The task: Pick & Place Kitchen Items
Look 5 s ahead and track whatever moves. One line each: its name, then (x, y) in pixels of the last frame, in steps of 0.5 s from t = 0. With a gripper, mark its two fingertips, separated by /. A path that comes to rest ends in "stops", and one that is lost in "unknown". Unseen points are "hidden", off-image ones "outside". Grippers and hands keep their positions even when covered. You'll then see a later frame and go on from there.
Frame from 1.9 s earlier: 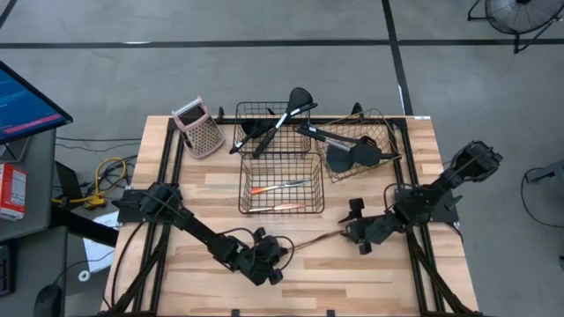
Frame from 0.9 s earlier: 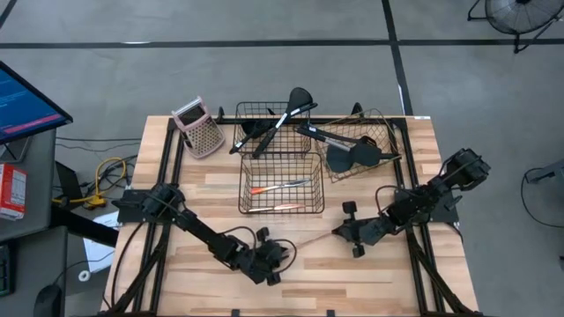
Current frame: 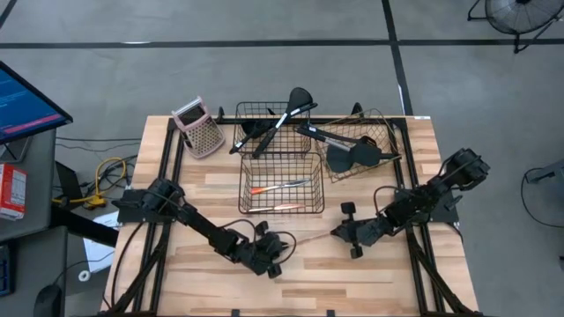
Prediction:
knife with pinkish handle: (305, 240) (306, 243) (311, 243) (305, 240) (299, 237) (296, 233) (291, 219) (283, 201) (281, 192) (282, 191) (284, 195)
robot's left gripper: (288, 245)/(288, 245) (288, 250)/(288, 250) (289, 249)/(289, 249) (290, 237)/(290, 237) (290, 236)/(290, 236) (291, 236)/(291, 236) (286, 221)/(286, 221) (274, 186)/(274, 186) (263, 173)/(263, 173) (266, 178)/(266, 178) (268, 183)/(268, 183)
robot's right gripper: (333, 232)/(333, 232) (329, 236)/(328, 232) (341, 222)/(339, 216) (356, 200)/(355, 194) (335, 225)/(334, 216) (322, 239)/(319, 222) (350, 215)/(345, 199) (358, 203)/(354, 188) (350, 212)/(347, 199) (345, 217)/(342, 206) (344, 217)/(342, 206)

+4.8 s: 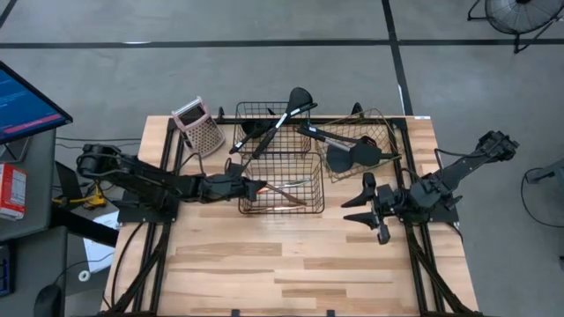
robot's left gripper: (267, 182)/(267, 182) (268, 184)/(269, 185) (265, 175)/(269, 178) (234, 158)/(234, 159) (199, 150)/(199, 150) (192, 171)/(192, 171) (209, 187)/(209, 187) (212, 189)/(212, 189) (213, 184)/(213, 184) stops
robot's right gripper: (344, 217)/(342, 206) (344, 217)/(342, 206) (344, 216)/(342, 203) (353, 200)/(350, 189) (381, 145)/(381, 145) (395, 159)/(395, 159) (372, 177)/(372, 177) (364, 186)/(364, 186) (358, 193)/(358, 193) stops

